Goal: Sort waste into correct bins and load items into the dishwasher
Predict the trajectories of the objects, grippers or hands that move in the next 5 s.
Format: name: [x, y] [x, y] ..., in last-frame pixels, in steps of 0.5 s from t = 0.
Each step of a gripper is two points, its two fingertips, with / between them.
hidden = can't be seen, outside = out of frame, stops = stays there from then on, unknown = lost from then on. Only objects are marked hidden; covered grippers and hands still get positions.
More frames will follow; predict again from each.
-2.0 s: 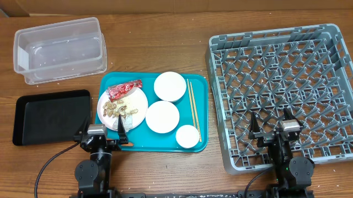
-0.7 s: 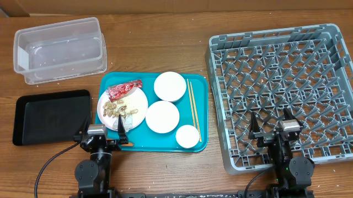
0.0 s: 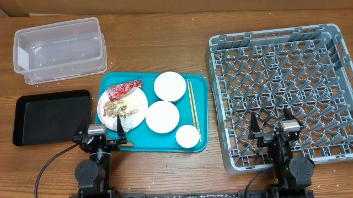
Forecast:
red foil wrapper: [124, 89] [124, 89] [124, 89] [124, 89] [124, 89] [124, 89] hidden [113, 30] hidden [84, 45] [84, 45]
robot's left gripper: [88, 118]/[118, 116] [88, 120]/[119, 119] [87, 111]/[118, 108] [91, 89]/[120, 85] [116, 84]/[140, 90] [120, 89]/[127, 91] [120, 78]/[120, 78] [85, 33]/[85, 33] [75, 56]/[96, 53] [107, 105]/[134, 98] [111, 122]/[135, 115]
robot's right gripper: [253, 114]/[283, 109] [256, 114]/[284, 113] [262, 104]/[292, 108] [255, 97]/[284, 102] [255, 97]/[283, 102] [255, 99]/[283, 104] [254, 99]/[283, 104] [255, 101]/[283, 106] [255, 102]/[283, 107] [254, 103]/[283, 108] [254, 105]/[283, 110]

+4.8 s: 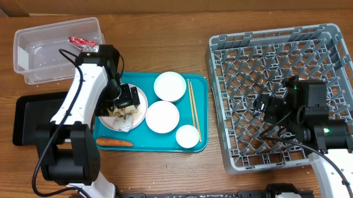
crumpled white napkin: [124, 123] [124, 123] [123, 115] [122, 109] hidden hidden hidden hidden [87, 54] stops
white cup: [188, 136] [188, 136] [188, 136] [188, 136] [188, 136] [188, 136] [187, 136] [187, 135] [189, 130] [197, 108] [206, 86]
robot's left gripper: [110, 116]/[136, 108] [114, 123]/[132, 118] [123, 127]/[124, 127] [114, 92]/[114, 92] [79, 41]/[79, 41] [78, 62]/[92, 56] [121, 89]/[139, 85] [163, 116]/[180, 119] [177, 130]/[177, 130] [181, 87]/[181, 87] [195, 79]/[195, 79]
robot's right gripper: [254, 105]/[283, 110] [254, 106]/[283, 112] [254, 107]/[283, 112] [254, 107]/[283, 112] [254, 107]/[283, 112] [254, 107]/[283, 113] [253, 105]/[282, 110] [253, 107]/[281, 112] [253, 107]/[281, 112] [253, 93]/[282, 97] [220, 89]/[231, 78]

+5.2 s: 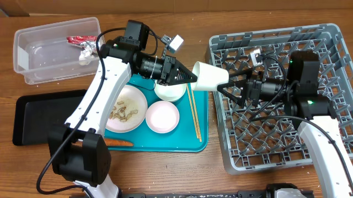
white cup: [210, 77] [212, 79] [214, 80] [214, 80] [214, 79] [214, 78] [245, 92] [283, 110] [322, 128] stops
robot's left gripper: [196, 78]/[196, 78] [202, 81]/[202, 81] [203, 78]/[203, 78] [204, 78]/[204, 78] [204, 76]/[204, 76] [203, 76]/[205, 75] [148, 85]/[159, 82] [135, 85]/[147, 82] [134, 86]/[147, 83] [129, 89]/[144, 86] [105, 97]/[125, 89]
robot's right gripper: [218, 91]/[224, 78] [221, 91]/[221, 78] [219, 91]/[220, 80] [218, 93]/[219, 79] [218, 93]/[219, 80] [217, 90]/[219, 81] [260, 81]/[272, 85] [330, 112]/[344, 127] [320, 118]/[337, 136] [305, 86]/[321, 101] [202, 70]/[221, 68]

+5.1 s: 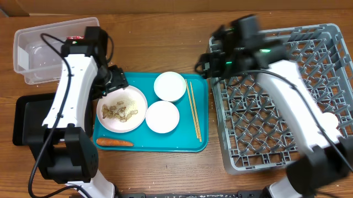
white bowl: [170, 86] [171, 86] [178, 78] [186, 61] hidden [334, 56] hidden hidden [292, 68] stops
pale pink bowl: [162, 117] [162, 117] [162, 117] [162, 117] [162, 117] [162, 117] [162, 117] [162, 117] [162, 117] [165, 111] [172, 99]
robot's right gripper: [194, 73]/[213, 70] [183, 84]/[195, 83] [190, 86]/[190, 86] [241, 41]/[241, 41] outside [332, 69]/[334, 70] [283, 77]/[300, 79] [246, 46]/[265, 50] [182, 93]/[199, 88] [172, 119]/[182, 114] [187, 97]/[188, 97]

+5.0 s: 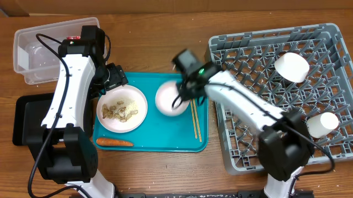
pale pink bowl: [172, 98] [242, 42] [283, 56] hidden [234, 75] stops
wooden chopstick: [192, 109] [192, 109] [192, 109] [192, 109] [192, 109] [192, 109] [192, 109] [191, 109] [190, 109] [199, 105] [229, 99]
robot's left gripper: [100, 96]/[122, 85] [100, 95]/[122, 85] [100, 95]/[122, 85] [100, 95]/[123, 85] [100, 95]/[123, 85] [95, 99]/[119, 89] [88, 103]/[111, 90] stops
robot's right gripper: [190, 92]/[190, 92] [292, 39]/[292, 39] [288, 64]/[288, 64] [259, 76]/[263, 76] [249, 66]/[261, 67] [187, 66]/[203, 64] [185, 98]/[197, 97] [185, 122]/[196, 120] [190, 120]/[191, 120] [197, 111]/[197, 111] [234, 107]/[234, 107]

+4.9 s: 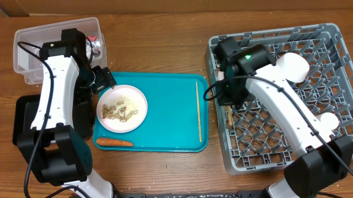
wooden chopstick: [227, 94] [237, 118] hidden hidden hidden hidden hidden hidden hidden hidden hidden
wooden chopstick: [199, 112] [199, 112] [199, 112] [199, 112] [198, 112] [207, 104] [228, 84] [239, 109] [227, 114] stops
robot's left gripper: [89, 101]/[112, 88] [88, 101]/[112, 87] [88, 100]/[112, 87] [88, 100]/[112, 87] [88, 100]/[112, 87] [88, 100]/[112, 87] [88, 100]/[112, 86] [89, 99]/[112, 85] [89, 99]/[113, 85] [101, 90]/[126, 79] [144, 87]/[171, 86]
robot's right gripper: [230, 104]/[230, 104] [238, 126]/[240, 126] [219, 95]/[228, 94] [195, 101]/[206, 99] [194, 116]/[204, 114] [200, 117]/[201, 117] [229, 85]/[229, 85] [239, 111]/[240, 110] [235, 110]/[241, 109] [258, 76]/[273, 79] [286, 72]/[301, 78]

